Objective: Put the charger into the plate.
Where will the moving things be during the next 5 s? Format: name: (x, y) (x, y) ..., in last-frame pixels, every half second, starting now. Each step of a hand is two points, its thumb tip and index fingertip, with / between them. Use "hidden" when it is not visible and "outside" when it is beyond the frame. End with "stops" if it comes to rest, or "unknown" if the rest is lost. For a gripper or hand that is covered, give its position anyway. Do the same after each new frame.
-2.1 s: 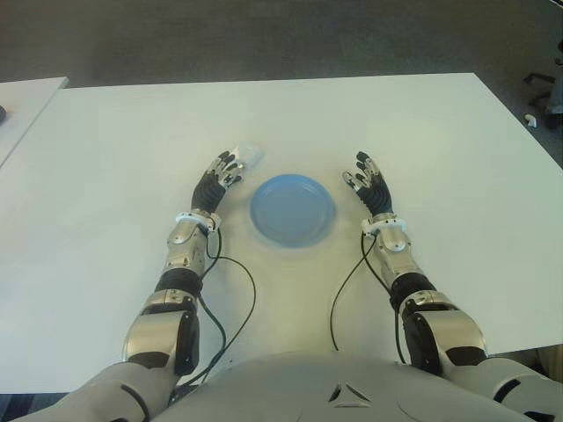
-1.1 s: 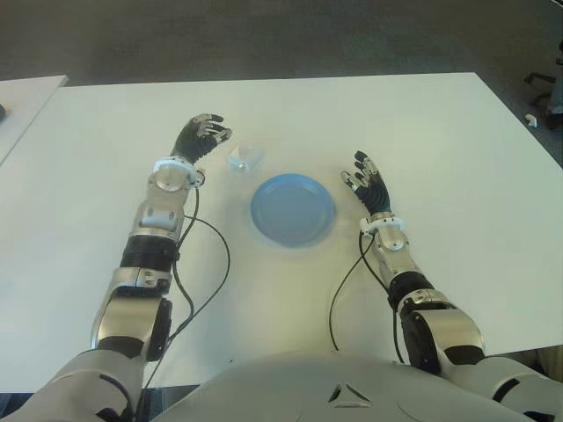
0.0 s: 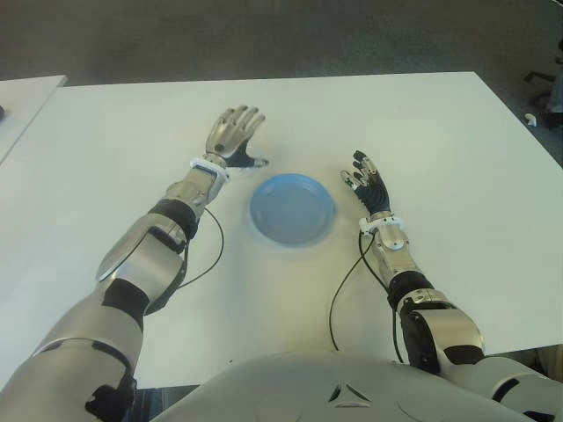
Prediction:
white charger: (246, 158) (246, 161) (251, 158) (257, 156) (255, 162) (241, 173) (229, 176) (228, 183) (226, 193) (222, 199) (221, 200)
left robot hand: (267, 163)/(264, 116) (259, 184)/(256, 151) (265, 173)/(257, 146) (270, 168)/(263, 144) (267, 176)/(264, 150) (247, 196)/(250, 165) (229, 211)/(239, 177) (222, 220)/(236, 186) (214, 233)/(231, 197) (208, 238)/(228, 202) (209, 235)/(229, 194)

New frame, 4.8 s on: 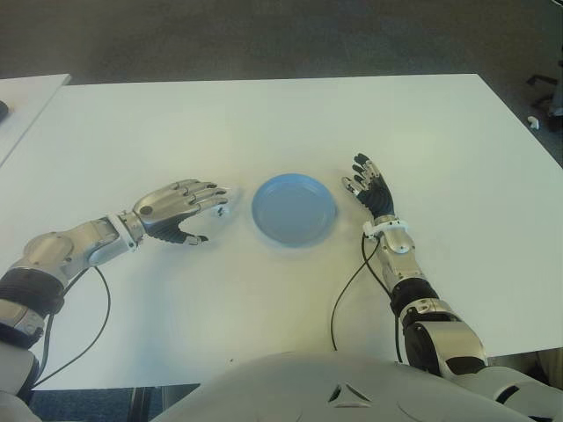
white charger: (221, 200) (221, 200) (221, 200) (221, 200) (221, 200) (221, 200) (221, 200) (222, 199) (225, 190) (224, 173) (233, 163)
left robot hand: (208, 239)/(228, 200) (212, 228)/(230, 185) (224, 190)/(227, 138) (246, 181)/(230, 135) (248, 178)/(221, 148) (250, 184)/(221, 156) (251, 190)/(221, 165) (247, 199)/(218, 174) (242, 207)/(213, 180) (240, 199)/(206, 172) (242, 193)/(206, 169)

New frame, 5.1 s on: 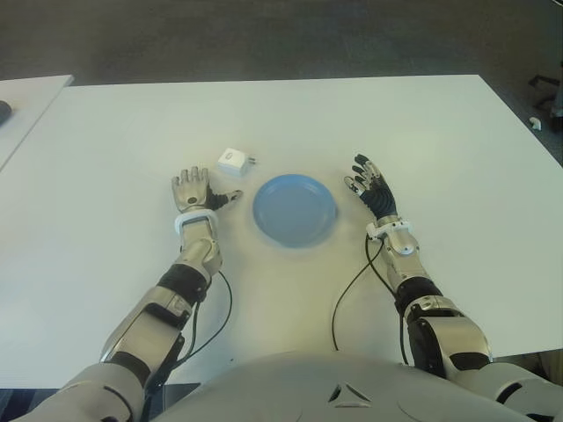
white charger: (235, 162) (235, 162) (235, 162) (235, 162) (235, 162) (235, 162) (235, 162) (236, 162) (238, 162) (243, 164) (243, 177)
left robot hand: (242, 193)/(206, 169) (243, 191)/(207, 167) (243, 190)/(214, 163) (236, 177)/(214, 143) (231, 171)/(217, 129) (231, 175)/(222, 132) (235, 189)/(228, 148) (239, 199)/(234, 161) (242, 198)/(237, 162) (245, 200)/(241, 164) (234, 217)/(240, 179)

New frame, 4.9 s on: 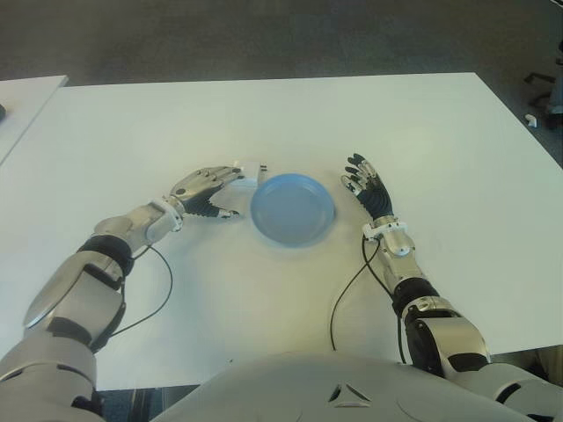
white charger: (246, 174) (231, 186) (226, 191) (222, 195) stops
left robot hand: (239, 214)/(244, 176) (215, 229)/(227, 190) (206, 236)/(223, 197) (201, 242)/(220, 202) (204, 238)/(222, 198) (219, 211)/(227, 171) (230, 200)/(230, 159) (233, 191)/(230, 153) (235, 196)/(230, 160) (237, 199)/(229, 166) (236, 206)/(229, 173)

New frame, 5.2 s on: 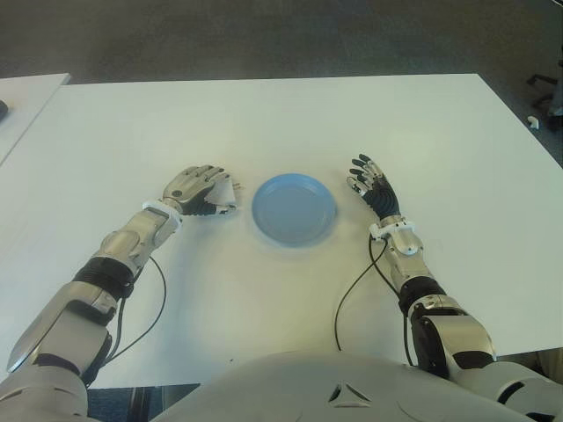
left robot hand: (236, 208)/(230, 176) (235, 211)/(228, 178) (230, 213)/(225, 178) (229, 213)/(222, 178) (229, 214)/(221, 176) (229, 214)/(221, 175) (229, 214)/(220, 176) (229, 214)/(220, 177) (229, 214)/(220, 177) (229, 214)/(221, 178) (229, 214)/(217, 180)

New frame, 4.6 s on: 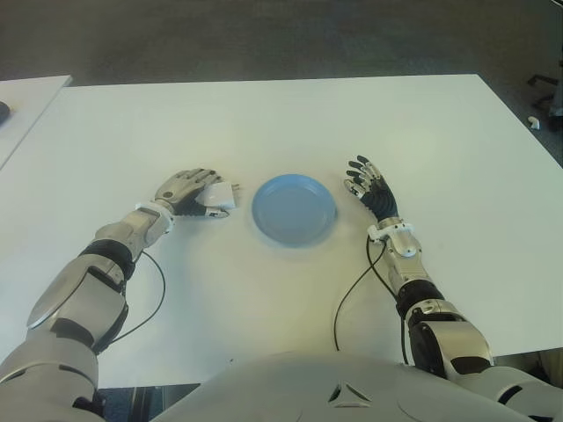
white charger: (219, 196) (219, 197) (221, 198) (226, 199) (236, 185) (248, 146) (259, 131) (270, 137) (292, 159) (300, 173) (304, 185)
left robot hand: (229, 214)/(221, 178) (229, 214)/(216, 181) (229, 215)/(215, 181) (230, 216)/(222, 179) (240, 204)/(234, 164) (254, 170)/(242, 123) (266, 157)/(252, 108) (277, 161)/(264, 114) (296, 179)/(286, 137) (302, 191)/(295, 152) (304, 202)/(300, 164)

